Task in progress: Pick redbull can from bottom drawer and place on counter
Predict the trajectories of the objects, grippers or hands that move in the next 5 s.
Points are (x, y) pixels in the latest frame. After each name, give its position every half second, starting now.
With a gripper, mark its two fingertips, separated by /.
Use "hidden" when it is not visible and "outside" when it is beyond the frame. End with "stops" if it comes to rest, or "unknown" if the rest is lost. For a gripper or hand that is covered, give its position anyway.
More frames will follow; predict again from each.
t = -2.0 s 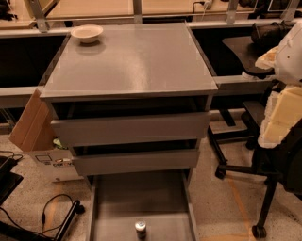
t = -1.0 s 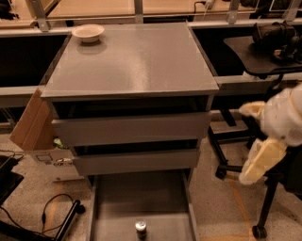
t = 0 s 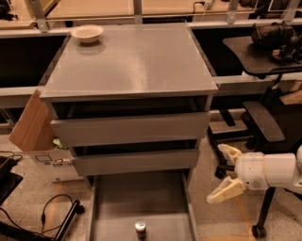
robot gripper: (208, 201)/(219, 146) (201, 205)/(212, 151) (184, 216)/(196, 163) (172, 221)/(183, 172) (162, 228)/(172, 183) (160, 233)/(170, 190) (158, 233)/(168, 191) (153, 235)/(161, 193) (149, 237)/(156, 196) (146, 239)/(150, 201) (143, 237)/(145, 204)

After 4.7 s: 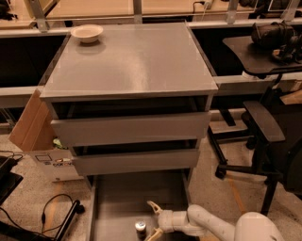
silver and blue Red Bull can: (141, 230) (142, 227) (142, 223) (143, 214) (142, 195) (143, 170) (144, 148) (146, 130) (146, 102) (147, 75) (148, 47)
robot gripper: (145, 239)/(148, 202) (142, 235)/(144, 205) (139, 229)/(141, 208) (136, 217)/(138, 202) (134, 196)/(137, 182) (132, 169)/(136, 156) (133, 148)/(138, 134) (134, 128)/(139, 114) (134, 99)/(140, 86) (134, 70)/(141, 57) (134, 40)/(141, 28)

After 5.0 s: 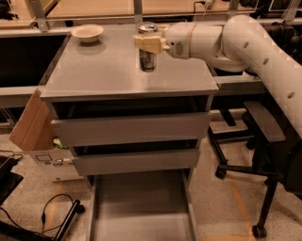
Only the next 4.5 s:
silver and blue Red Bull can: (148, 47) (146, 41) (144, 42) (142, 48) (141, 52) (140, 53) stops
robot gripper: (134, 40)/(141, 28) (132, 35)/(140, 24) (132, 37)/(139, 27) (130, 42)/(137, 32) (127, 46)/(139, 33) (123, 51)/(144, 32) (120, 55)/(150, 31) (126, 57)/(156, 30) (148, 64)/(176, 27) (162, 69)/(189, 25)

